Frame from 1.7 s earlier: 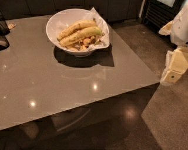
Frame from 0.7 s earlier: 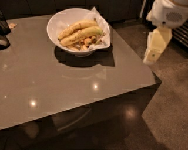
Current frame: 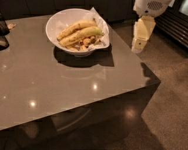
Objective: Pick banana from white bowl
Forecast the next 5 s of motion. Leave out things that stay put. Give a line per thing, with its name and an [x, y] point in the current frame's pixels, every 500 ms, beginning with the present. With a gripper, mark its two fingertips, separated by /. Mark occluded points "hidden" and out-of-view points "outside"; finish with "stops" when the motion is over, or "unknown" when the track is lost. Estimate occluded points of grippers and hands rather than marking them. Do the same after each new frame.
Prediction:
robot gripper: [135, 51]/[134, 9] [129, 46]/[126, 6] [120, 42]/[116, 5] [111, 40]/[105, 8] [104, 40]/[98, 13] [97, 40]/[92, 14] [92, 37]/[88, 16] [89, 35]/[85, 18] [88, 36]/[84, 19] [87, 37]/[84, 21] [87, 38]/[84, 22]

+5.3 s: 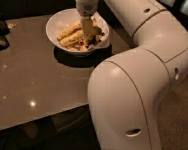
robot gripper: [87, 39]/[84, 23] [88, 41]/[86, 26] [88, 42]/[87, 27] [88, 43]/[87, 28] stops

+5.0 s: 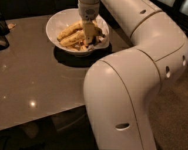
yellow banana with greenish end: [82, 35] [82, 35] [82, 35] [83, 34] [84, 33] [84, 33] [84, 33] [86, 33] [88, 33] [87, 30] [87, 28]
robot gripper: [88, 43]/[87, 29] [88, 43]/[87, 29] [88, 43]/[86, 29] [86, 42]/[85, 28] [85, 41]/[84, 28] [85, 39]/[84, 28] [85, 37]/[84, 29] [87, 37]/[86, 28] [88, 37]/[88, 28] [87, 34]/[86, 25] [86, 32]/[85, 23]

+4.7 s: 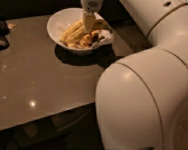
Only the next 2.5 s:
yellow banana with greenish end: [87, 29] [86, 27] [85, 25] [85, 25] [83, 26] [81, 27]
robot gripper: [87, 33]/[86, 24] [86, 31]/[85, 22] [85, 28]/[84, 20] [85, 29]/[84, 21] [82, 30]/[81, 22] [80, 31]/[78, 22]

